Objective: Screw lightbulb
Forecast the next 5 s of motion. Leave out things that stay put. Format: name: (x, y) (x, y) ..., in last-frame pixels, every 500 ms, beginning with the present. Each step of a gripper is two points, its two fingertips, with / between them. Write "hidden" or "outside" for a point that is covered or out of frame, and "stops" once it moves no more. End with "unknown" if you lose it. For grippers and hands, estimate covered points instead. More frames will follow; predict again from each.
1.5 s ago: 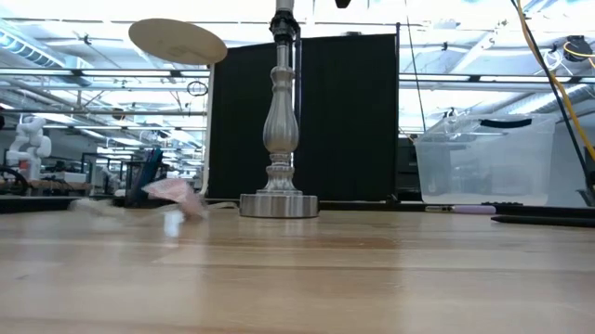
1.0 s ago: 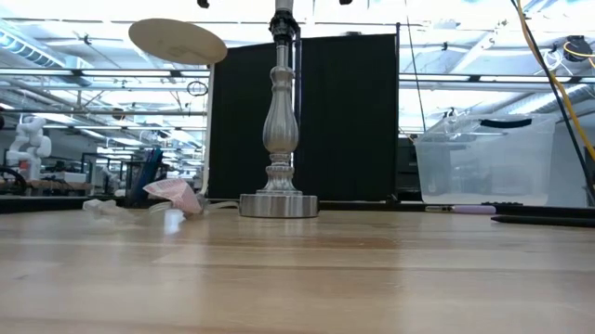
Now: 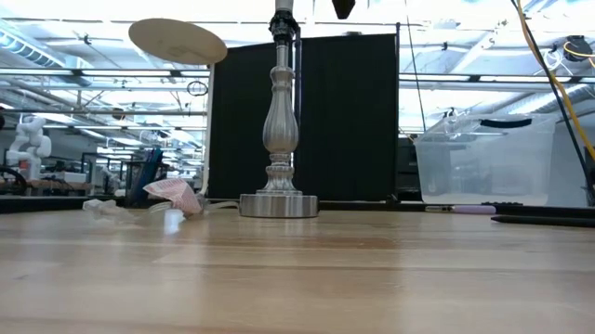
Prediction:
silver table lamp: (280, 115) (280, 115) (280, 115) (280, 115) (270, 113) (270, 112) (271, 111) (269, 112) (265, 113) stops
bundled power cord with red-white tag: (160, 204) (160, 204) (160, 204) (160, 204) (164, 203) (164, 201) (164, 199) (165, 199) (173, 199) (185, 199) (185, 199)
robot's left gripper: outside outside outside outside outside outside outside outside outside (256, 6)/(256, 6) (254, 40)/(254, 40)
robot's right gripper: outside outside outside outside outside outside (298, 3)/(298, 3) outside outside outside (288, 16)/(288, 16)

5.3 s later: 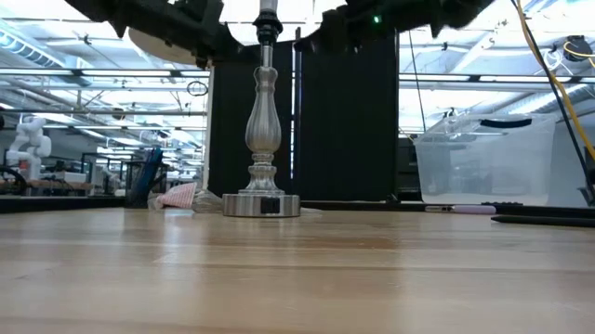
silver table lamp: (263, 115) (264, 115) (266, 116) (267, 116) (274, 113) (284, 109) stops
bundled power cord with red-white tag: (185, 199) (185, 199) (185, 199) (185, 199) (187, 199) (174, 199) stops
robot's left gripper: (254, 58)/(254, 57) (253, 61)/(255, 57) (270, 66)/(275, 60) (273, 65)/(276, 61) (278, 58)/(280, 54) (283, 52)/(285, 47) (282, 50)/(285, 44) (285, 41)/(289, 28) (286, 47)/(291, 35) (291, 54)/(297, 44) (293, 52)/(296, 44)
robot's right gripper: (293, 41)/(293, 41) (310, 80)/(310, 80) (310, 76)/(310, 76) (310, 51)/(310, 51) (312, 25)/(312, 25) (307, 31)/(307, 31) (312, 23)/(317, 29) (312, 2)/(318, 11) outside outside outside

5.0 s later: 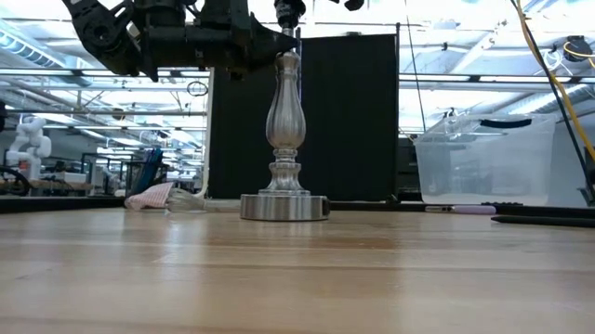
robot's left gripper: (293, 52)/(296, 44) (295, 53)/(297, 45) (294, 60)/(297, 48) (288, 57)/(289, 39) (282, 59)/(288, 46) (282, 58)/(288, 45) (283, 54)/(288, 40) (284, 50)/(288, 35) (289, 62)/(294, 48) stops

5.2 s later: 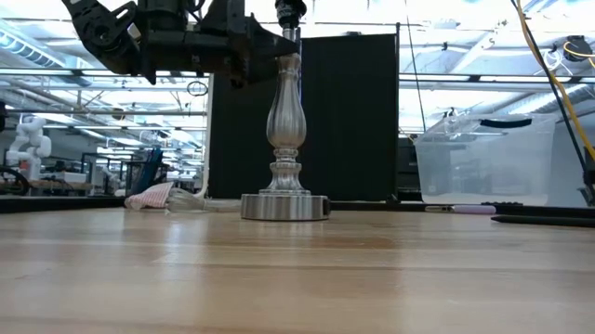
bundled power cord with red-white tag: (172, 199) (172, 199) (172, 199) (172, 199) (168, 198) (162, 198) (159, 198) stops
robot's left gripper: (291, 64)/(297, 46) (289, 65)/(297, 47) (289, 65)/(297, 47) (289, 65)/(297, 48) (290, 64)/(297, 47) (294, 56)/(296, 38) (289, 51)/(292, 32) outside outside outside outside

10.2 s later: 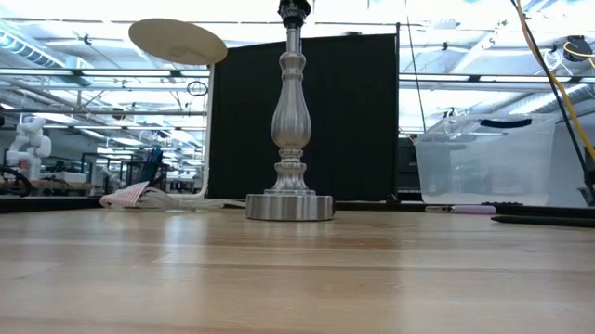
silver table lamp: (291, 110) (291, 110) (294, 110) (297, 110) (299, 112) (299, 112) (299, 112) (299, 112) (300, 112) (304, 112) (315, 111)
bundled power cord with red-white tag: (153, 198) (153, 198) (151, 198) (148, 198) (130, 198) stops

